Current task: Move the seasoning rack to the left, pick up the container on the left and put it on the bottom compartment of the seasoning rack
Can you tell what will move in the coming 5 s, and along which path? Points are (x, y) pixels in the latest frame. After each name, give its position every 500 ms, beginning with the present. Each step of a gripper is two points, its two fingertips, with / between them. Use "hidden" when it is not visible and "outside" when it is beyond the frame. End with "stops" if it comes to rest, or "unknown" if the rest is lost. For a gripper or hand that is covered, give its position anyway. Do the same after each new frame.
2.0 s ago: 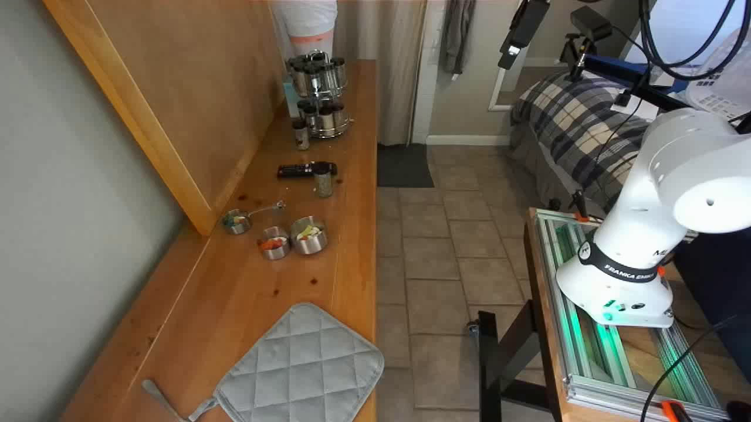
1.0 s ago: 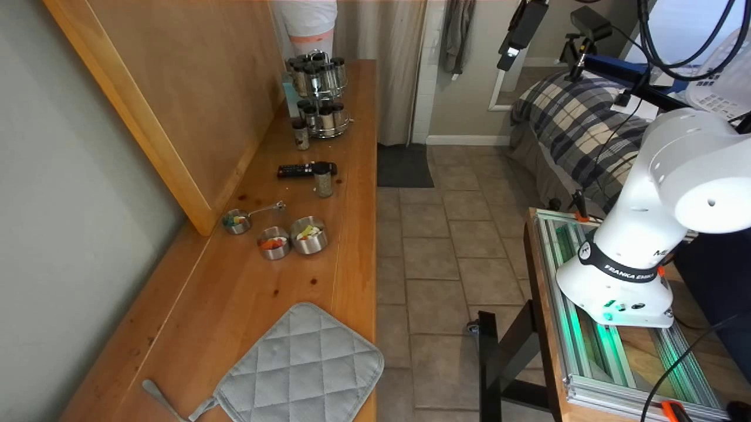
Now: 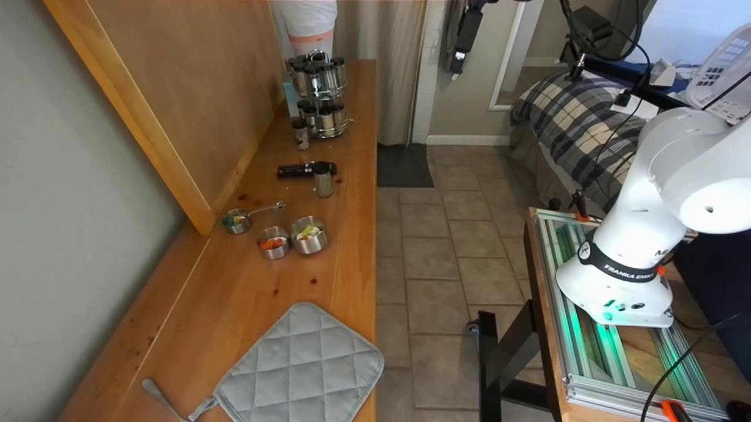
gripper: (457, 57)/(455, 71) (450, 19)/(455, 30) (429, 10)/(430, 20) (430, 9)/(431, 19) (404, 8)/(410, 21) (370, 21)/(385, 32) (358, 17)/(374, 30) (354, 15)/(369, 29) (344, 27)/(360, 41) (331, 32)/(344, 48) (322, 41)/(331, 54)

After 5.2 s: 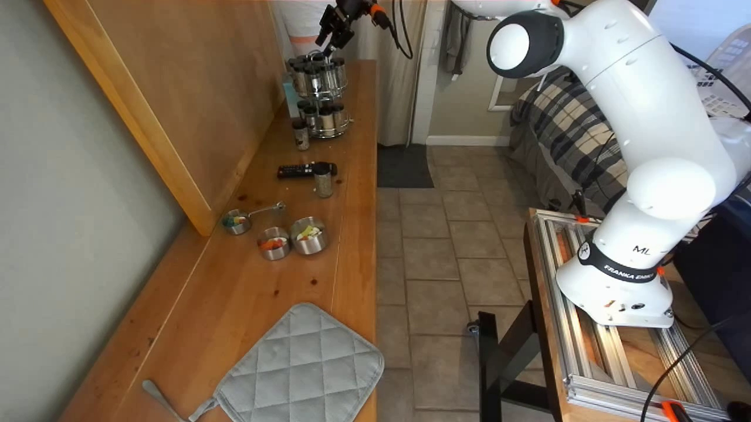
gripper: (319, 46)/(326, 56) (319, 50)/(323, 56) (319, 54)/(322, 58) (319, 55)/(320, 56) (317, 56)/(317, 57) (309, 58)/(310, 59) (307, 60)/(307, 61) (307, 60)/(307, 61) (309, 59)/(309, 60) stops

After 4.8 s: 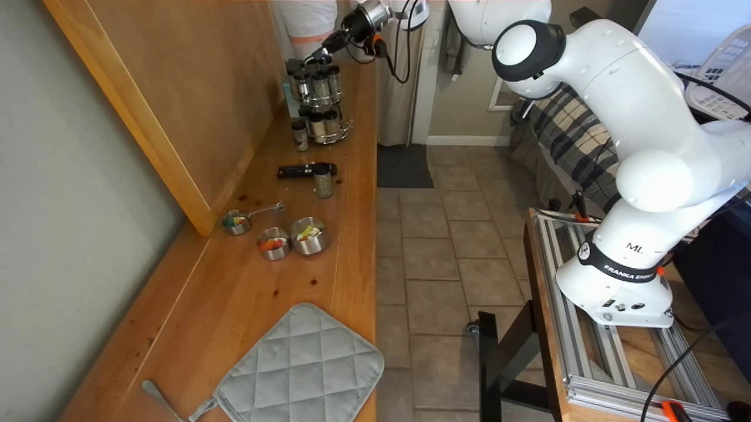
two-tier chrome seasoning rack: (318, 102) (314, 106) (311, 111) (308, 114) (307, 116) (312, 116) stops
dark-lidded spice jar: (299, 135) (293, 138) (288, 141) (283, 143) stops
gripper: (315, 58)/(316, 58) (311, 60)/(312, 60) (306, 65)/(307, 65) (300, 71)/(301, 71) (301, 72)/(301, 72) (310, 73)/(311, 73) (314, 70)/(320, 71) (312, 59)/(329, 61) (313, 51)/(327, 57) (322, 62)/(326, 64) (331, 62)/(331, 62)

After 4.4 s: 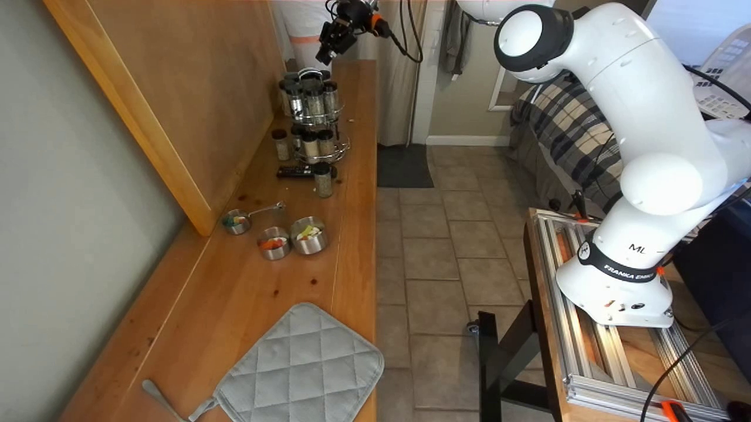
gripper: (320, 61)/(326, 64) (330, 62)/(330, 62) (324, 54)/(329, 56) (318, 38)/(320, 39) (333, 47)/(326, 42) (353, 41)/(344, 45) (351, 41)/(346, 53) (350, 48)/(347, 60) (351, 50)/(347, 62) (340, 109)/(339, 124) (343, 148)/(344, 166)

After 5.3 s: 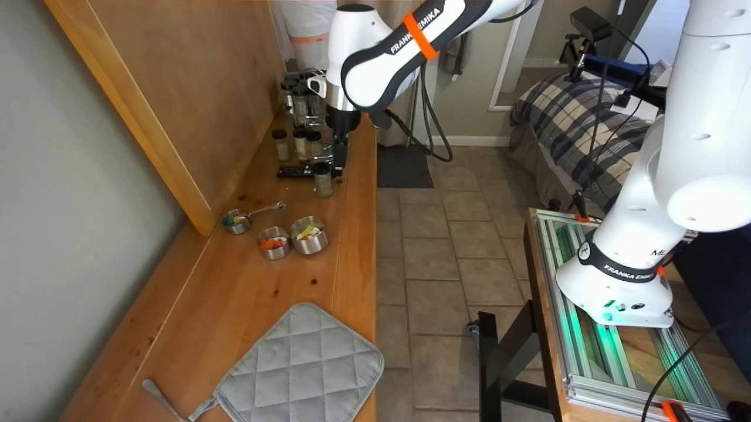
black-lidded jar of green seasoning: (323, 179) (323, 179) (323, 179) (323, 179) (323, 179) (323, 179) (323, 178) (321, 176) (322, 172) (337, 156) (352, 140)
gripper: (338, 154)/(338, 175) (337, 153)/(337, 175) (338, 156)/(338, 178) (328, 167)/(325, 190) (329, 169)/(323, 191) (328, 169)/(319, 191) (329, 173)/(322, 185) (327, 173)/(321, 184) (322, 172)/(316, 184) (345, 149)/(337, 160) (356, 139)/(348, 150)

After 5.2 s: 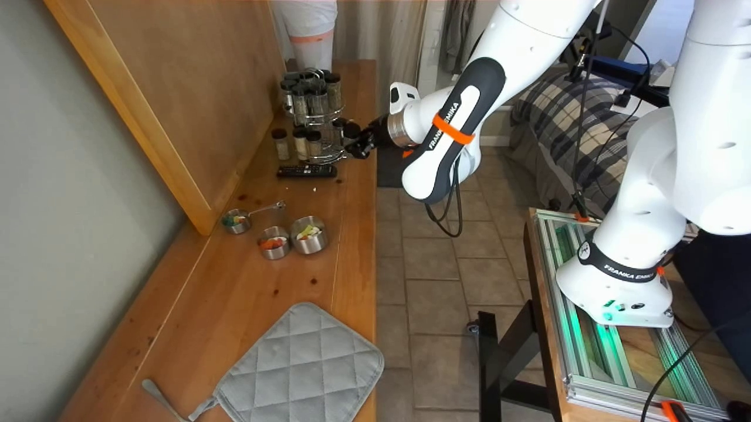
black-lidded jar of green seasoning: (352, 140) (352, 137) (353, 129) (348, 128) (342, 135) (341, 137) (340, 140) (341, 140) (339, 143) stops
gripper: (356, 139)/(348, 150) (355, 136)/(346, 147) (356, 128)/(347, 138) (351, 128)/(342, 137) (345, 135)/(336, 144) (340, 137)/(332, 147) (341, 135)/(333, 145) (342, 137)/(334, 146) (341, 140)/(333, 149) stops

